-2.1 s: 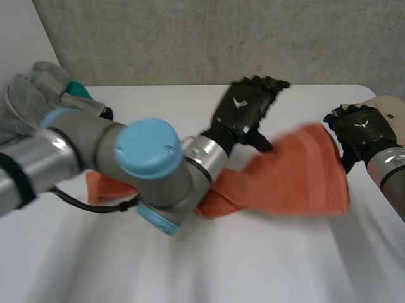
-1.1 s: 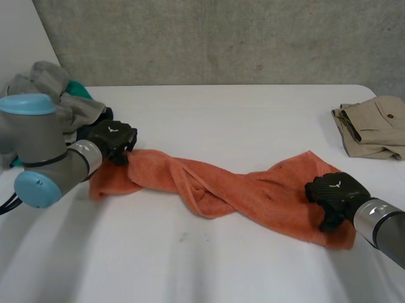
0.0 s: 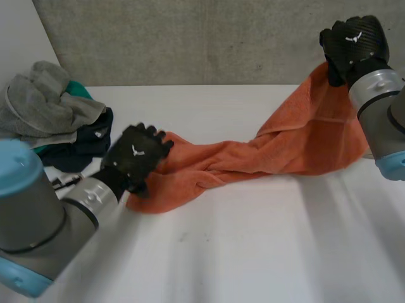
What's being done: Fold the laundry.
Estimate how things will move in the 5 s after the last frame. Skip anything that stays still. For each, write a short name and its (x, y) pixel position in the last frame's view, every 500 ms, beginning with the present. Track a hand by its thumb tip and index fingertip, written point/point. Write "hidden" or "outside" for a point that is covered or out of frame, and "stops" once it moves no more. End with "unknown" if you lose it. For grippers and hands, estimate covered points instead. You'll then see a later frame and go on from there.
orange towel: (263, 149) (252, 136) (248, 112) (229, 88) (223, 141) (222, 164) (225, 165) (235, 167) (244, 127) (242, 96) (244, 146)
left robot hand: (143, 194)/(172, 144) (149, 143)/(163, 102) (152, 116)/(160, 99) (117, 71)/(125, 50) (118, 140)/(134, 97) (108, 186)/(123, 148) (97, 186)/(106, 166) (84, 158)/(93, 143) (77, 89)/(85, 73) (97, 63)/(103, 47) (119, 132)/(126, 109)
right robot hand: (333, 83)/(326, 60) (318, 38)/(308, 20) (335, 25)/(325, 11) (343, 68)/(339, 50) (330, 143)/(320, 123) (331, 174)/(319, 153) (345, 176)/(331, 157) (365, 172)/(350, 156) (382, 115)/(372, 98) (366, 91)/(357, 73) (337, 158)/(324, 130)

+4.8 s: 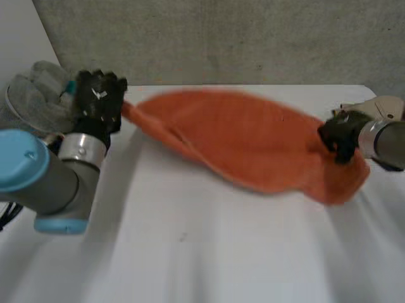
orange towel: (250, 141) (235, 153) (234, 153) (235, 153) (246, 169) (243, 162) (240, 156) (237, 149) (237, 149) (238, 150) (247, 187)
left robot hand: (116, 128)/(123, 107) (123, 137)/(131, 112) (122, 141)/(131, 116) (122, 143)/(130, 118) (103, 180)/(115, 160) (102, 178)/(115, 147) (101, 176)/(116, 133) (100, 174)/(116, 120) (112, 206)/(121, 183) (111, 193)/(118, 181) (70, 240)/(99, 205)
right robot hand: (342, 160)/(326, 143) (331, 153)/(320, 110) (335, 202)/(302, 165) (328, 174)/(310, 155) (395, 187)/(377, 158) (386, 180)/(371, 155) (377, 173)/(366, 151) (368, 167)/(361, 148) (368, 166)/(361, 147) (371, 169)/(363, 150) (404, 197)/(397, 183)

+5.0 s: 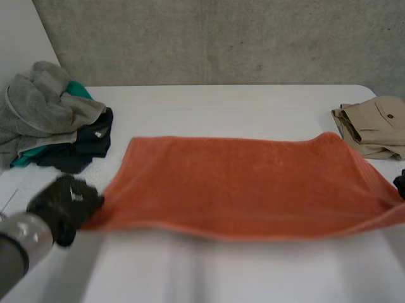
orange towel: (247, 187) (250, 183) (248, 101) (232, 53) (225, 159) (235, 187) (232, 174) (233, 177) (240, 179) (279, 185) (266, 187)
left robot hand: (70, 240)/(99, 205) (117, 179)/(130, 163) (116, 56)/(122, 39) (86, 95)/(94, 74) (86, 204)/(103, 177) (100, 181)/(112, 162) (112, 148)/(119, 131) (118, 153)/(129, 116) (117, 175)/(128, 125) (113, 173)/(125, 120) (109, 171)/(120, 115)
right robot hand: (404, 197)/(397, 183) (394, 186)/(385, 170) (389, 58)/(388, 35) (366, 88)/(360, 69) (359, 188)/(345, 170) (372, 181)/(359, 160) (351, 151)/(342, 126) (356, 168)/(343, 124) (361, 194)/(347, 168) outside outside

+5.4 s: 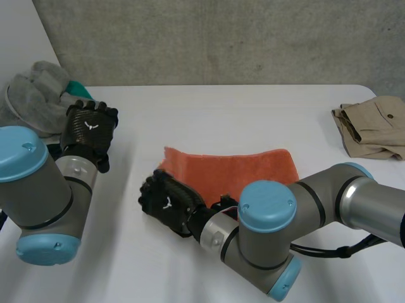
orange towel: (228, 187) (230, 187) (218, 186) (206, 189) (205, 190) (203, 191) (202, 191) (221, 162) (359, 43) (384, 116) (383, 118)
left robot hand: (104, 170)/(116, 112) (173, 168)/(189, 110) (147, 169)/(161, 106) (136, 156)/(150, 93) (153, 174)/(168, 116) (170, 170)/(192, 112) (194, 187)/(235, 126) (188, 181)/(228, 122) (185, 163)/(225, 98) (186, 167)/(226, 103) (177, 145)/(210, 76)
right robot hand: (155, 213)/(143, 199) (285, 216)/(264, 165) (244, 181)/(226, 155) (220, 180)/(199, 121) (233, 189)/(213, 134) (242, 201)/(225, 145) (214, 228)/(197, 188) (238, 182)/(223, 153) (382, 60)/(376, 33) (403, 136)/(401, 110) outside

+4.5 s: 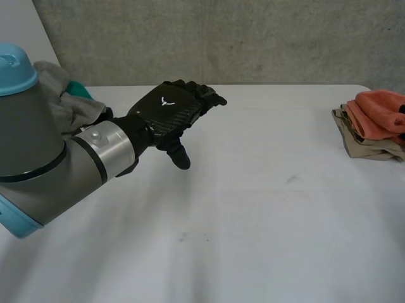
gray towel: (46, 110) (46, 110) (46, 110) (78, 123) (132, 144) (187, 164) (199, 168) (230, 150) (228, 104) (224, 91) (236, 176)
left robot hand: (186, 167)/(226, 103) (177, 145)/(210, 76) (90, 130)/(109, 82) (56, 135)/(68, 101) (90, 152)/(105, 115) (125, 168)/(141, 129) (152, 173)/(166, 150) (110, 103)/(111, 87) (85, 53)/(90, 39) (86, 45)/(95, 32) (129, 123)/(130, 108)
right robot hand: (403, 136)/(401, 110) outside (297, 177)/(274, 122) (293, 186)/(269, 132) (287, 201)/(260, 150) (280, 216)/(252, 168) (280, 202)/(260, 172) (326, 144)/(307, 121) (346, 91)/(331, 68) (347, 70)/(336, 49) (322, 160)/(309, 129)

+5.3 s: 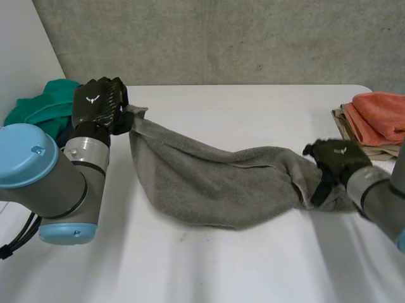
gray towel: (231, 180) (231, 181) (244, 162) (212, 19) (213, 151) (214, 155) (214, 155) (214, 155) (214, 155) (214, 155) (220, 151)
left robot hand: (129, 125)/(128, 110) (129, 126)/(128, 112) (117, 101)/(118, 91) (65, 9)/(71, 1) (109, 164)/(106, 146) (111, 173)/(124, 133) (112, 203)/(126, 178) (115, 195)/(125, 173) (115, 195)/(125, 172) (115, 196)/(124, 172) (114, 181)/(120, 167)
right robot hand: (315, 203)/(305, 152) (307, 186)/(305, 169) (335, 128)/(326, 111) (352, 27)/(349, 9) (325, 175)/(313, 158) (341, 181)/(326, 160) (340, 184)/(325, 163) (338, 187)/(324, 164) (338, 188)/(323, 166) stops

